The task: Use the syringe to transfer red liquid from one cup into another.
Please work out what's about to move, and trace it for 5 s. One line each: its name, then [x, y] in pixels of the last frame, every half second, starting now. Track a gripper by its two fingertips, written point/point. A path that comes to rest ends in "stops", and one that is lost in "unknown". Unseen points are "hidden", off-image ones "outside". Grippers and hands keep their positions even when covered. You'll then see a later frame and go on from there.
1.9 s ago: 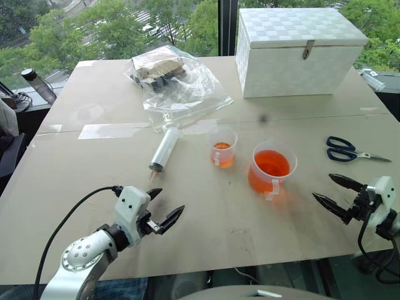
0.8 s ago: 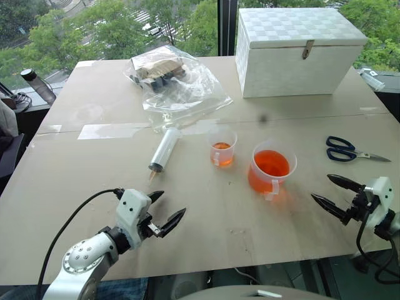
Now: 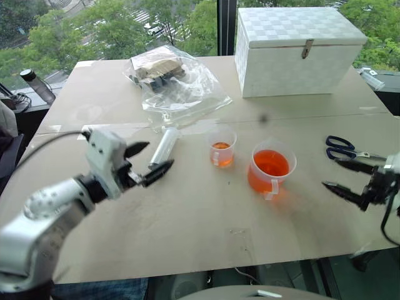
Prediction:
clear plastic syringe: [164, 150] [165, 148] [166, 147] [165, 147] [165, 146] [193, 128] [241, 99] [289, 97] [297, 109] [300, 116] [300, 119]
left gripper: [149, 142]/[174, 160] [144, 137]/[167, 148] [154, 134]/[171, 150] [158, 133]/[174, 146] [161, 133]/[177, 141] [194, 114]/[208, 124] [242, 82]/[259, 97] [293, 76]/[309, 99] [302, 89]/[316, 112] [305, 97]/[320, 118] [305, 100]/[320, 121]
right gripper: [334, 160]/[321, 182] [300, 104]/[293, 142] [278, 114]/[274, 153] [274, 113]/[268, 151] [275, 111]/[265, 146] [291, 102]/[280, 132] [319, 88]/[305, 111] [349, 74]/[331, 92] [347, 64]/[329, 84] [341, 67]/[322, 87] [334, 76]/[320, 92]

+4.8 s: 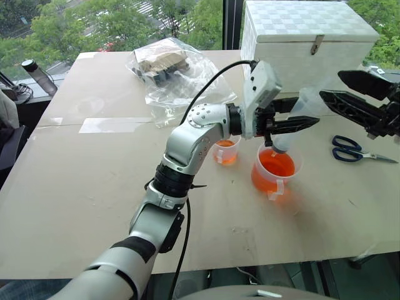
clear plastic syringe: [300, 118] [301, 121] [300, 124] [299, 127] [298, 125] [298, 121] [302, 114] [307, 105] [312, 98] [274, 74] [243, 72]
left gripper: [305, 99]/[320, 119] [306, 102]/[321, 122] [305, 106]/[320, 126] [303, 110]/[318, 129] [301, 108]/[316, 127] [300, 108]/[314, 126] [303, 102]/[318, 121] [307, 93]/[323, 113] [310, 86]/[327, 106] [271, 62]/[290, 81] [239, 60]/[257, 77]
right gripper: [338, 73]/[319, 92] [328, 80]/[320, 90] [321, 86]/[317, 92] [317, 90]/[313, 95] [316, 85]/[312, 90] [318, 78]/[315, 83] [328, 68]/[324, 72] [346, 73]/[340, 77] [366, 92]/[359, 96] [352, 66]/[343, 75] [312, 28]/[294, 42]

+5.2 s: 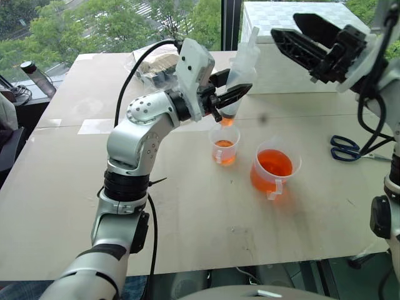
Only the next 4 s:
clear plastic syringe: [239, 79] [236, 83] [234, 86] [234, 93] [234, 100] [218, 89] [171, 104] [143, 164] [151, 169]
left gripper: [235, 68]/[252, 84] [232, 72]/[249, 88] [230, 76]/[248, 90] [231, 78]/[248, 92] [232, 81]/[249, 95] [215, 71]/[232, 84] [166, 84]/[185, 95] [138, 144]/[157, 151] [134, 143]/[159, 154]
right gripper: [294, 15]/[271, 31] [266, 27]/[253, 37] [248, 36]/[243, 44] [248, 49]/[243, 56] [249, 62]/[243, 68] [267, 79]/[259, 92] [322, 115]/[313, 126] [324, 165]/[312, 179] [324, 175]/[308, 193]

